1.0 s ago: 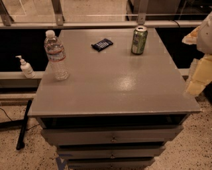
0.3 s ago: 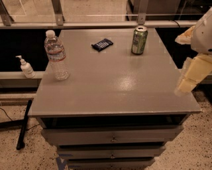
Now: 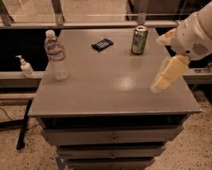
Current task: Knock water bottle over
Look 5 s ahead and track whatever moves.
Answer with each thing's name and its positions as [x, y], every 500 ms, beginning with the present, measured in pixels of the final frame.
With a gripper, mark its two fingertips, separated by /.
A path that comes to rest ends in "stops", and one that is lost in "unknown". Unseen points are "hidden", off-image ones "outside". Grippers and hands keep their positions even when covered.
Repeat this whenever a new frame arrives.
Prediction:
clear plastic water bottle: [57, 56] [57, 56] [57, 56] [57, 56] [57, 56] [57, 56] [57, 56] [53, 58] [53, 58] [62, 54] [75, 41]
robot gripper with yellow fingers: [154, 89]/[157, 40] [120, 87]/[127, 41] [87, 87]/[100, 45] [77, 85]/[93, 44] [68, 82]/[85, 43] [59, 81]/[78, 44] [49, 81]/[69, 47] [44, 74]/[58, 55] [45, 70]/[53, 59] [56, 65]/[63, 54] [70, 55]/[77, 41]

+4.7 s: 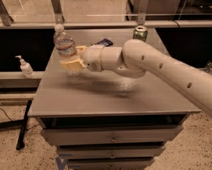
clear plastic water bottle: [67, 51] [79, 36] [90, 40] [101, 53] [112, 65] [113, 70] [115, 74] [115, 80] [118, 94] [118, 92] [118, 91]
robot gripper with yellow fingers: [61, 63]/[68, 51] [75, 51]/[81, 37] [89, 55]/[93, 40] [102, 66]/[105, 51] [116, 77]/[117, 63] [118, 82]/[119, 67] [121, 86]/[121, 71] [120, 91]/[120, 72] [118, 98]/[120, 69] stops

